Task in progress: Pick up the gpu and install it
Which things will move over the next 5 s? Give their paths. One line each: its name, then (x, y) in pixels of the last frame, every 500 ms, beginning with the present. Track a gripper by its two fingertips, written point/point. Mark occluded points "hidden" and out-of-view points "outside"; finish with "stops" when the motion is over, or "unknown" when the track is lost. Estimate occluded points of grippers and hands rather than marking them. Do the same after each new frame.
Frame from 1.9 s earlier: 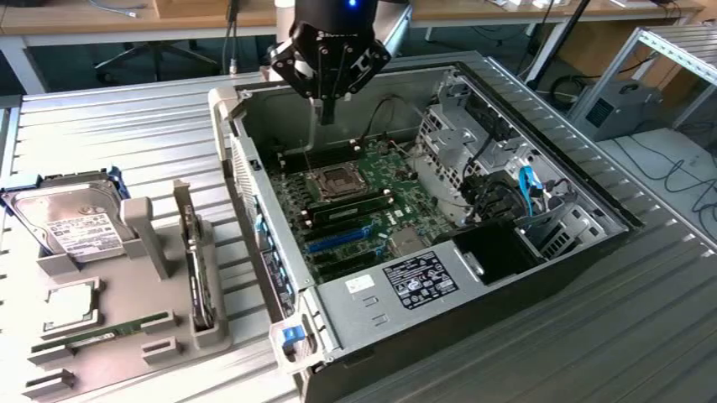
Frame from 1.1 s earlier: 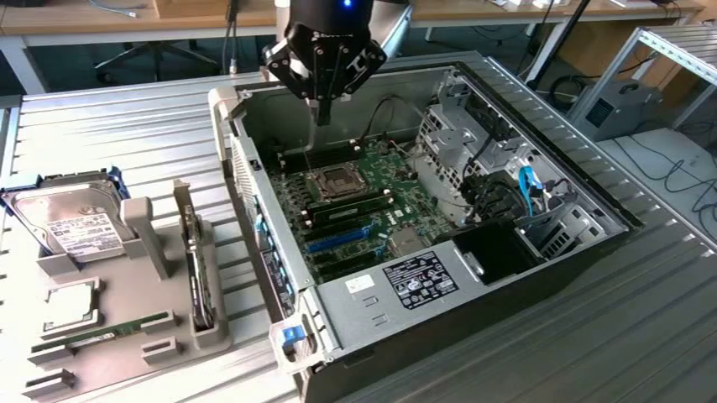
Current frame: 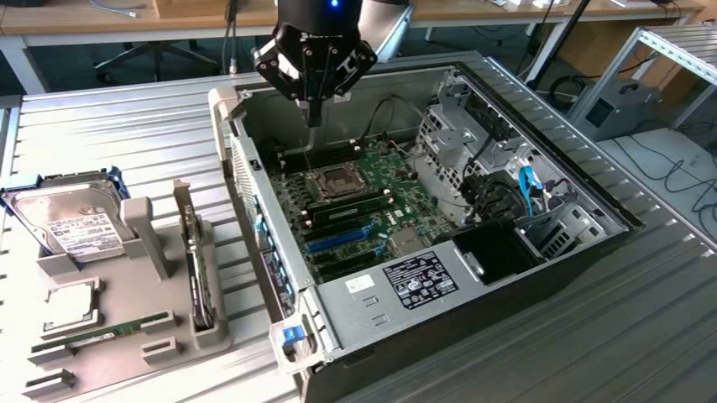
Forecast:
gripper: (313, 121)/(313, 122) (308, 122)/(307, 122) (304, 123)/(303, 123) (300, 124)/(299, 124) (297, 124)/(296, 125) (291, 125)/(291, 125) (287, 126)/(287, 126) (282, 127)/(282, 127) (278, 128)/(277, 128) (273, 129)/(273, 129) (269, 129)/(268, 130)

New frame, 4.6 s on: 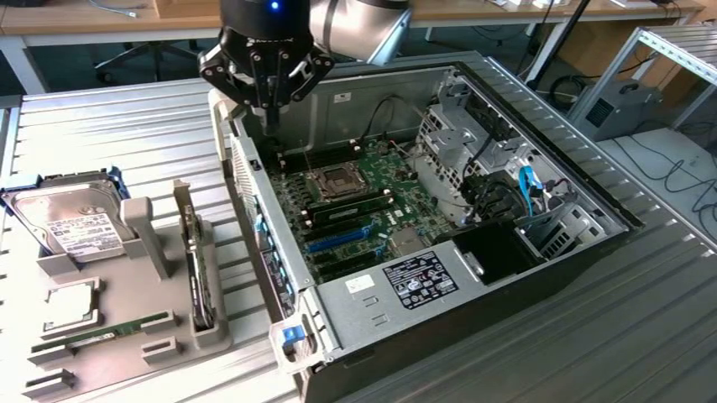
gripper: (273, 129)/(272, 129) (268, 130)/(268, 130) (265, 130)/(264, 130) (261, 131)/(260, 131) (256, 132)/(255, 132) (252, 133)/(251, 133) (248, 133)/(247, 133) (244, 134)/(244, 134) (241, 135)/(240, 135) (237, 136)/(236, 136) (232, 137)/(231, 137)

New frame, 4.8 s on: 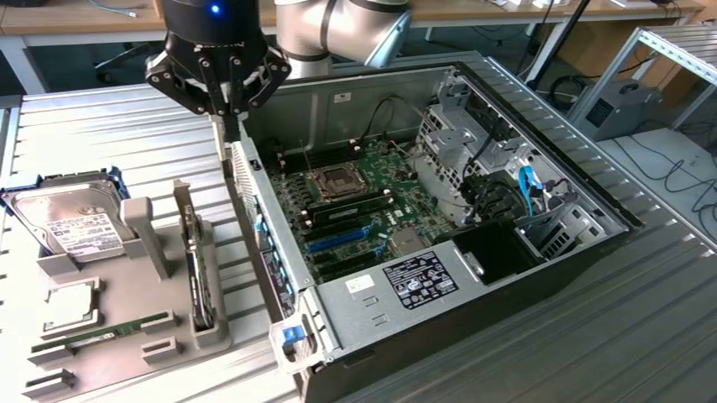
gripper: (234, 136)/(233, 136) (229, 137)/(229, 137) (226, 138)/(225, 138) (222, 139)/(222, 139) (219, 139)/(218, 139) (214, 140)/(214, 140) (212, 141)/(211, 141) (208, 141)/(208, 141) (204, 142)/(203, 142) (200, 143)/(199, 143) (196, 144)/(196, 144)

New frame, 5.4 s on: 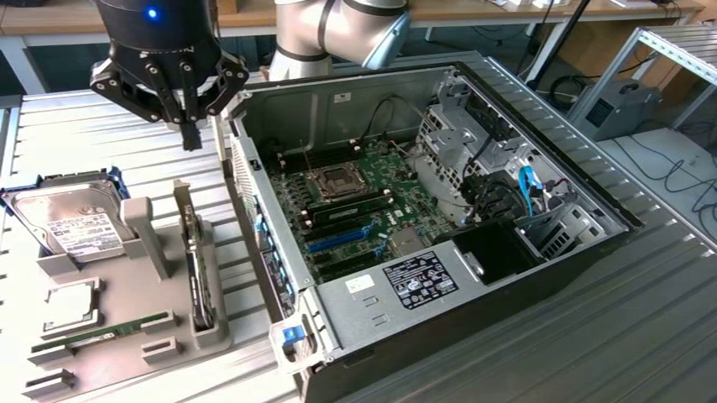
gripper: (194, 144)/(193, 144) (190, 145)/(189, 145) (186, 146)/(185, 146) (182, 147)/(182, 147) (177, 148)/(177, 148) (171, 149)/(171, 149) (165, 150)/(165, 150) (159, 151)/(159, 151) (155, 152)/(154, 153) stops

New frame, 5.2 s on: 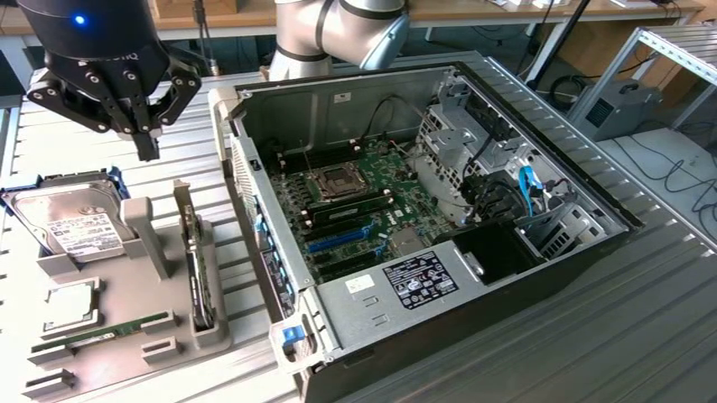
gripper: (152, 155)/(151, 156) (153, 160)/(152, 160) (153, 163)/(153, 163) (156, 163)/(155, 163) (162, 163)/(161, 163) (168, 162)/(167, 162) (174, 161)/(173, 162) (178, 162)/(177, 162) (180, 167)/(179, 167) (184, 169)/(183, 170) (189, 171)/(188, 171)

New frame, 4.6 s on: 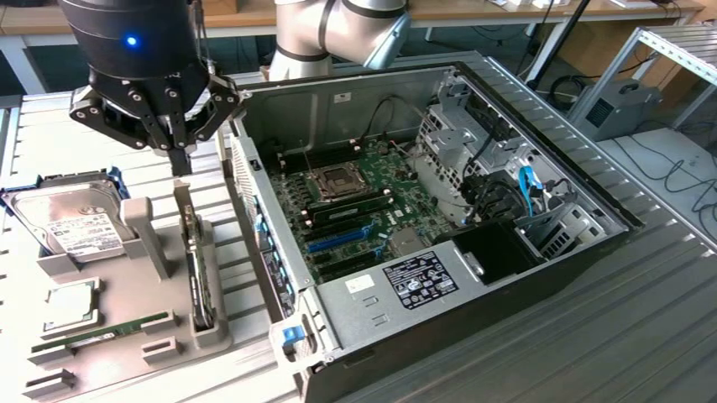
gripper: (185, 170)/(184, 170) (190, 172)/(189, 172) (194, 174)/(193, 174) (196, 178)/(195, 179) (197, 180)/(196, 180) (198, 182)/(197, 182) (198, 184)/(197, 184) (199, 186)/(198, 186) (199, 190)/(199, 190) (201, 194)/(200, 194) (203, 202)/(202, 202)

